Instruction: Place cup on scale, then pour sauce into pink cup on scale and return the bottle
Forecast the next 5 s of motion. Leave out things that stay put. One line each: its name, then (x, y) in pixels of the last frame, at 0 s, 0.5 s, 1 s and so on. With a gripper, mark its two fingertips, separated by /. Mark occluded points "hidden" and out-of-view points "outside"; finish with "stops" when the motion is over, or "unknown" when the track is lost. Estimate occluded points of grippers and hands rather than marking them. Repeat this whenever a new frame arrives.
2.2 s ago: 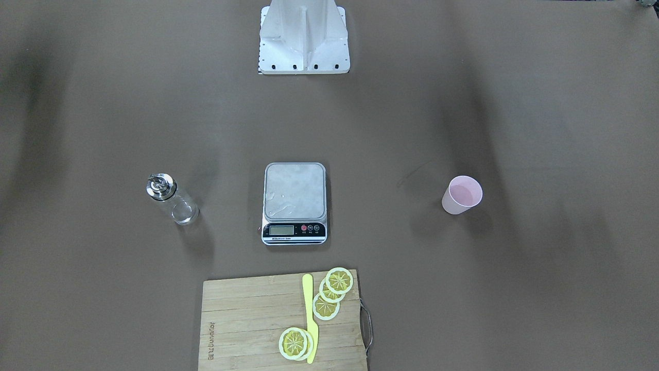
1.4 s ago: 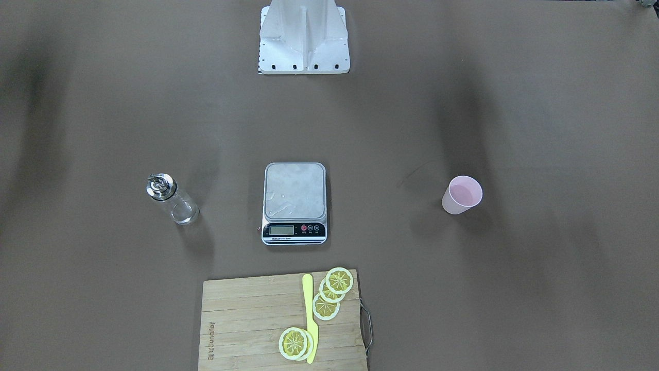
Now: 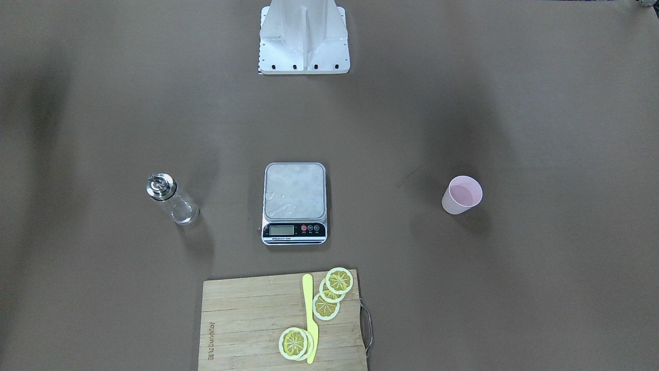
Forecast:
pink plastic cup: (461, 195) (461, 195) (461, 195) (461, 195) (461, 195) (458, 194) (454, 194) (450, 193) (410, 190) (363, 188) (318, 188)
left gripper: outside outside outside (4, 159)/(0, 163) (36, 158)/(0, 162) (46, 157)/(2, 161) (51, 155)/(4, 160) (56, 154)/(6, 159) stops
right gripper: outside outside outside (560, 165)/(600, 173) (502, 183)/(538, 185) (485, 188)/(512, 188) (477, 190)/(494, 190) (468, 192)/(476, 192) (427, 189)/(432, 190) (380, 187)/(385, 188) (335, 187)/(340, 187)

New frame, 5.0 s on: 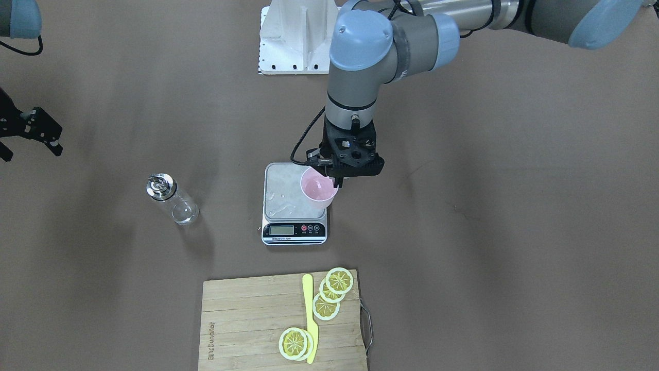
pink plastic cup: (318, 188) (308, 184) (298, 180) stops
left gripper: (59, 155)/(8, 161) (59, 155)/(8, 161) (59, 155)/(8, 161) (59, 155)/(8, 161) (59, 155)/(8, 161) (59, 155)/(8, 161) (68, 156)/(19, 167) (78, 157)/(30, 173) (86, 153)/(41, 178) (94, 149)/(52, 183) (117, 163)/(84, 199)
right gripper: (335, 187)/(340, 187) (324, 183)/(329, 183) (313, 180)/(318, 180) (307, 179)/(313, 179) (304, 180)/(314, 180) (290, 176)/(322, 177) (385, 176)/(428, 182) (475, 176)/(529, 187) outside outside outside

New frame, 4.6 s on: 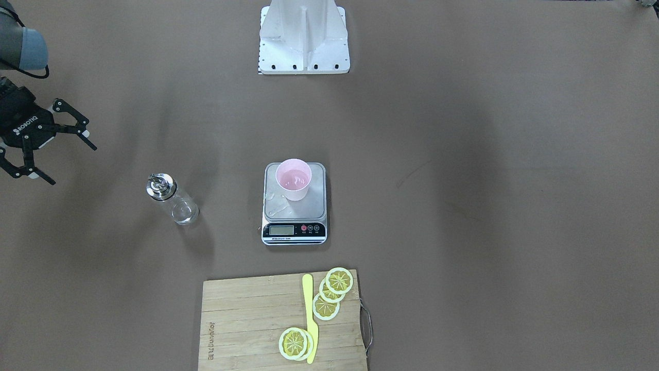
left gripper: (96, 148)/(54, 183) (121, 166)/(91, 203) (143, 178)/(121, 216) (157, 179)/(136, 218) (171, 180)/(152, 220) (177, 181)/(158, 220) (181, 182)/(162, 219) (185, 183)/(166, 218) (188, 186)/(171, 217) (189, 188)/(174, 216) (180, 194)/(163, 222)

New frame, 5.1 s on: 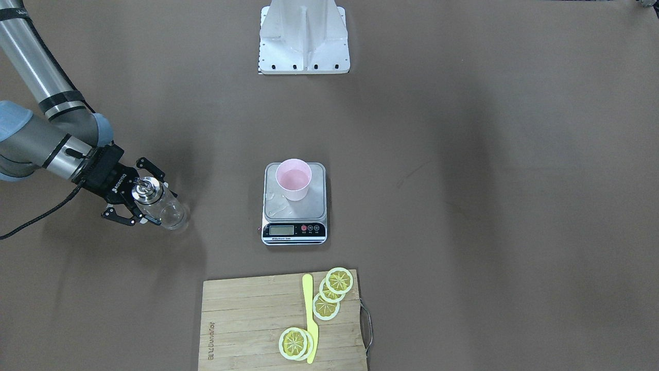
clear glass bottle with metal spout: (161, 204) (157, 207) (155, 208) (172, 195) (188, 182) (195, 173) (197, 167) (204, 162) (209, 160) (213, 160) (217, 162)
left gripper: (177, 196)/(160, 224) (174, 198)/(156, 226) (171, 200)/(154, 228) (181, 188)/(165, 215) (190, 176)/(175, 202) (191, 167)/(179, 191) (189, 161)/(180, 184) (191, 156)/(185, 177) (194, 153)/(189, 174) (198, 153)/(192, 173) (203, 155)/(196, 175)

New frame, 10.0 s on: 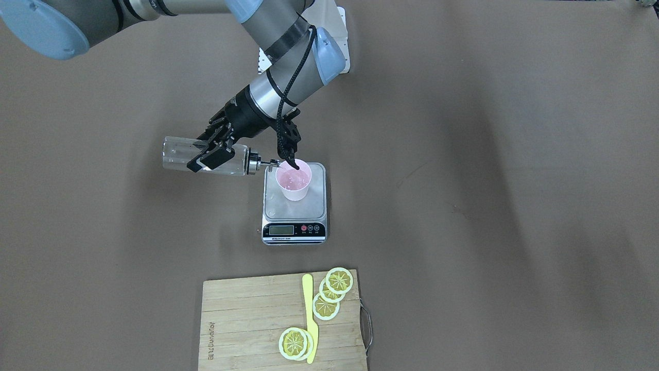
clear glass bottle with metal spout: (212, 157) (215, 157) (213, 156) (210, 155) (207, 154) (186, 150) (149, 155) (122, 151) (112, 152) (110, 169) (107, 185)
left gripper: (198, 148)/(192, 169) (200, 148)/(193, 170) (198, 148)/(191, 170) (194, 148)/(187, 170) (190, 147)/(184, 170) (168, 146)/(161, 170) (137, 151)/(126, 179) (124, 146)/(106, 176) (124, 147)/(103, 178) (124, 163)/(104, 193) (125, 178)/(105, 209)

